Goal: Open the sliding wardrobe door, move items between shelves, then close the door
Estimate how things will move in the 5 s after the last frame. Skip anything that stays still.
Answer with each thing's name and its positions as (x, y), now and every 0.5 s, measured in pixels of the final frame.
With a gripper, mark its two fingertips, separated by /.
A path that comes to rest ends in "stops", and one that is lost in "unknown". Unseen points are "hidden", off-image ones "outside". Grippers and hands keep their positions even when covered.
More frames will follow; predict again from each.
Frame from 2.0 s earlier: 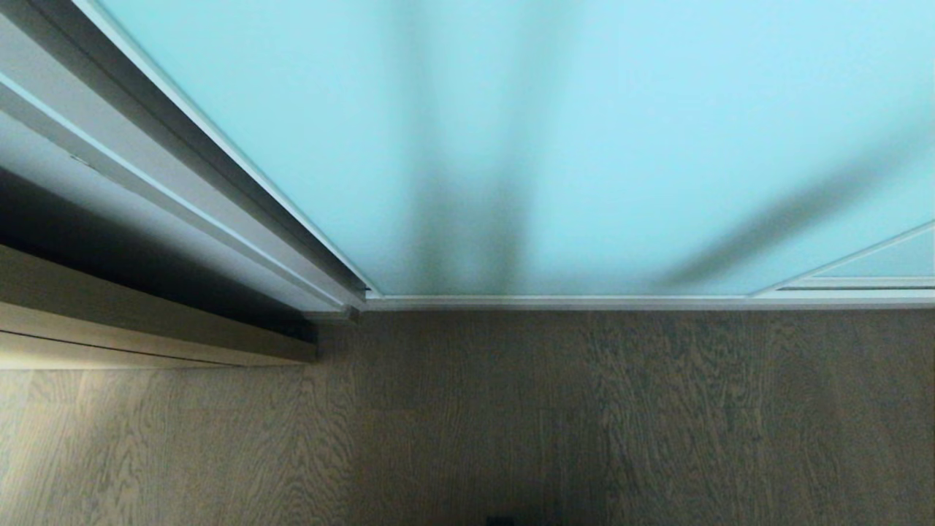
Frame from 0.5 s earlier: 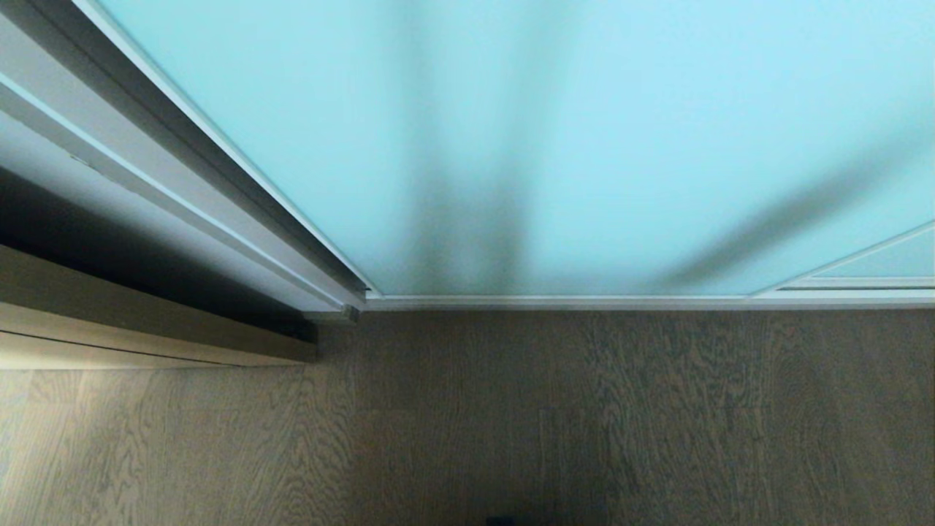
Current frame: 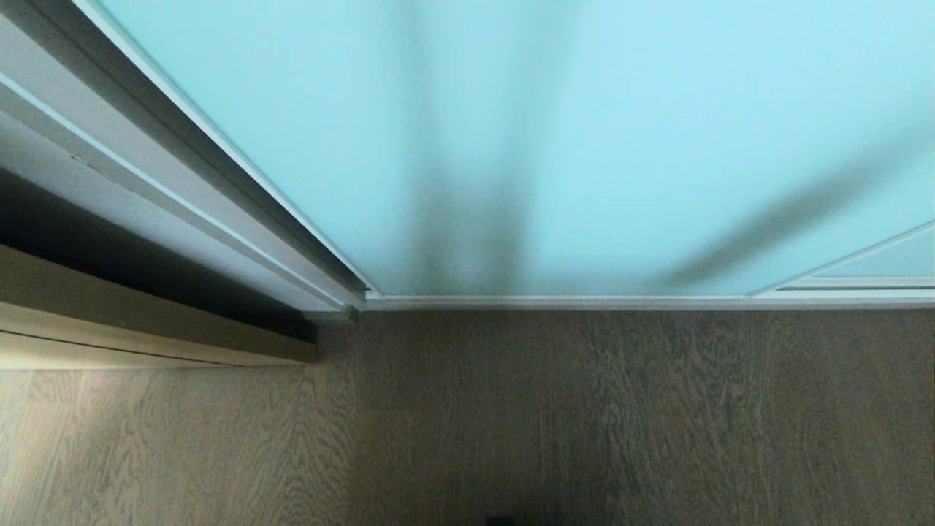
frosted glass sliding door: (567, 134) (567, 134) (567, 134) (567, 134) (567, 134) (571, 135) (594, 136) (629, 139) (661, 142) (704, 146) (755, 155)
robot's left gripper: outside outside outside outside (60, 66)/(62, 66) (133, 72)/(134, 72) (196, 84)/(198, 84) (300, 121)/(301, 121) (377, 144)/(379, 144) (461, 169)/(462, 169) (475, 155)/(476, 155)

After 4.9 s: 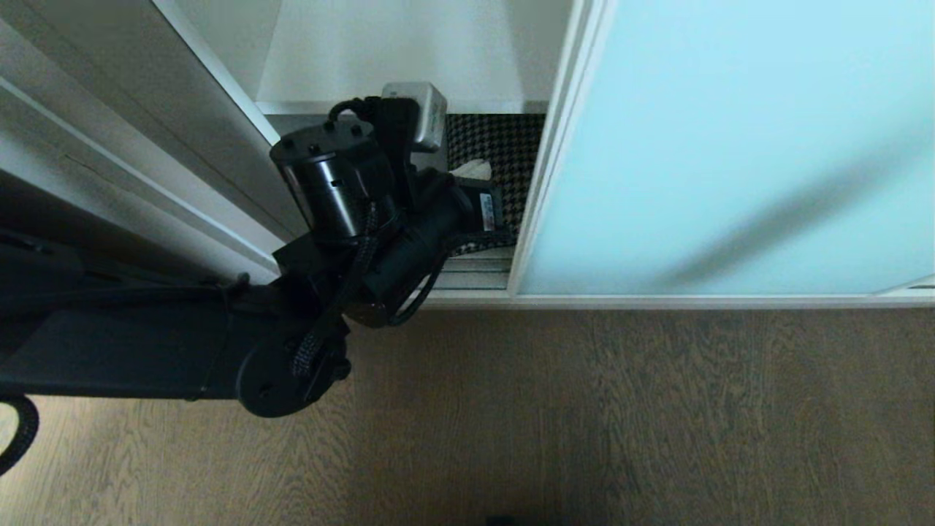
frosted glass sliding door: (742, 150) (790, 166) (812, 184) (832, 202) (844, 217) (850, 231) (855, 244) (859, 248) stops
robot's left gripper: (482, 171)/(483, 171) (407, 102)/(409, 102) (229, 130)/(230, 130) (81, 250)/(83, 250) outside outside outside outside stops

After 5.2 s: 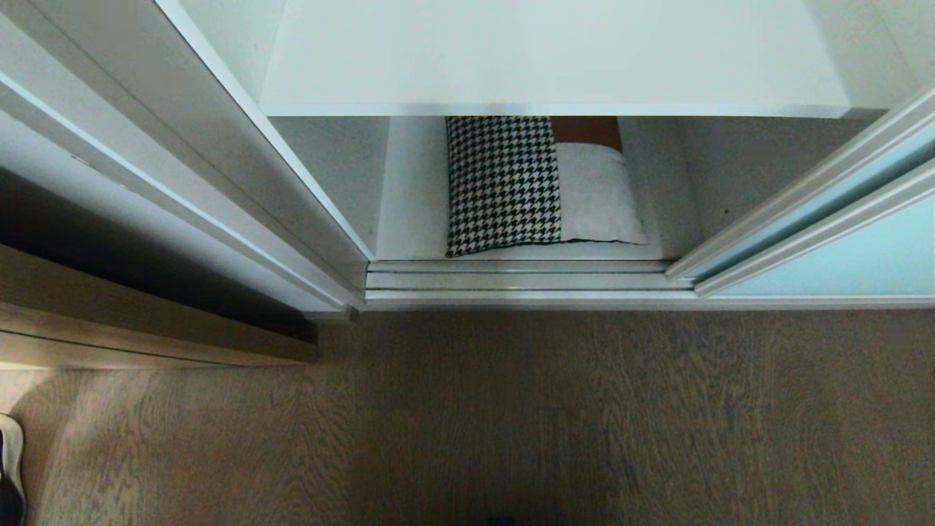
robot's left gripper: outside outside outside outside outside outside outside outside (67, 425)/(69, 426) (281, 367)/(282, 367) (395, 413)/(396, 414)
robot's right gripper: outside outside outside outside outside outside outside outside outside (814, 391)/(815, 391) (732, 412)/(733, 412)

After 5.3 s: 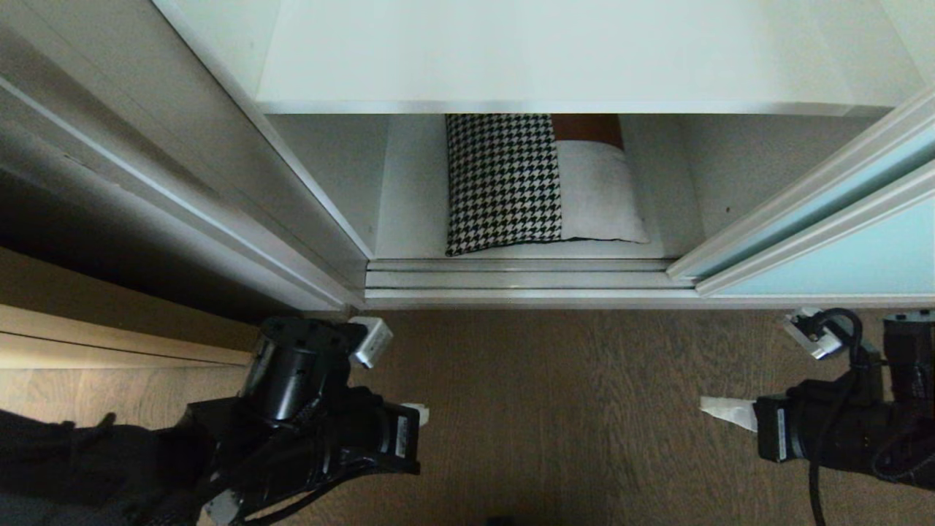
robot's left gripper: (419, 412)/(420, 412) (423, 365)/(423, 365) (419, 341)/(420, 341) (407, 313)/(408, 313) (408, 300)/(420, 297) (413, 281)/(446, 272) (430, 264)/(468, 254) (448, 274)/(485, 268) (443, 273)/(483, 269) (423, 260)/(467, 259) (426, 275)/(469, 278)
robot's right gripper: (708, 411)/(709, 411) (671, 373)/(672, 373) (656, 357)/(657, 357) (652, 343)/(653, 344) (655, 364)/(656, 364) (657, 373)/(657, 373) (664, 378)/(664, 378) (668, 374)/(669, 374) (668, 377)/(669, 377) (660, 372)/(661, 373) (657, 379)/(658, 379)

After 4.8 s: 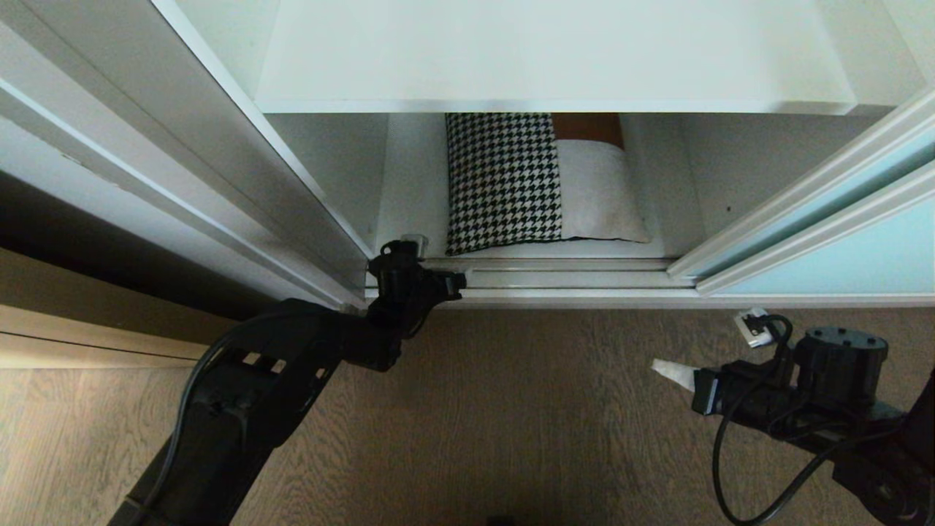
robot's left gripper: (424, 267)/(468, 268) (424, 271)/(468, 274) (421, 245)/(467, 245) (427, 253)/(474, 259) (430, 259)/(477, 266) (442, 268)/(487, 278) (448, 280)/(492, 292) (459, 286)/(481, 292) (469, 286)/(470, 286) (456, 251)/(457, 251) (448, 239)/(449, 239)
robot's right gripper: (658, 378)/(658, 378) (657, 381)/(657, 381) (655, 386)/(656, 386) (656, 389)/(656, 389) (655, 394)/(655, 394) (655, 393)/(655, 393) (654, 400)/(655, 400) stops

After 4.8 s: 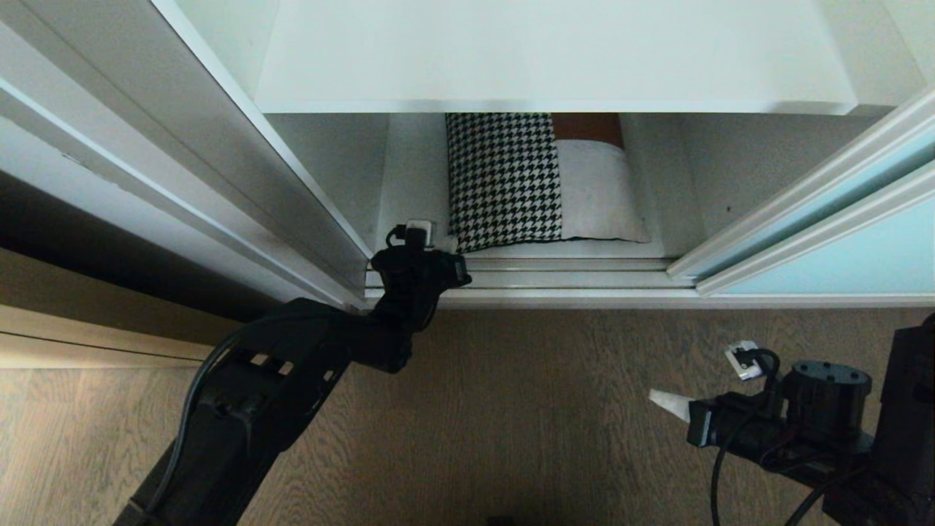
frosted glass sliding door: (862, 251) (862, 251) (862, 251) (862, 251) (862, 251) (862, 251) (862, 251) (862, 252) (865, 259) (867, 267) (870, 275)
robot's left gripper: (452, 242)/(453, 243) (442, 238)/(442, 238) (410, 258)/(411, 258) (389, 294)/(390, 294) (382, 311)/(383, 311) (412, 313)/(413, 313) (432, 322)/(433, 322) (440, 285)/(441, 285) (442, 276)/(443, 276) (444, 281)/(444, 281) (442, 269)/(443, 269)
robot's right gripper: (654, 409)/(655, 409) (657, 389)/(658, 389) (666, 351)/(666, 351) (659, 314)/(660, 314) (649, 312)/(649, 312) stops

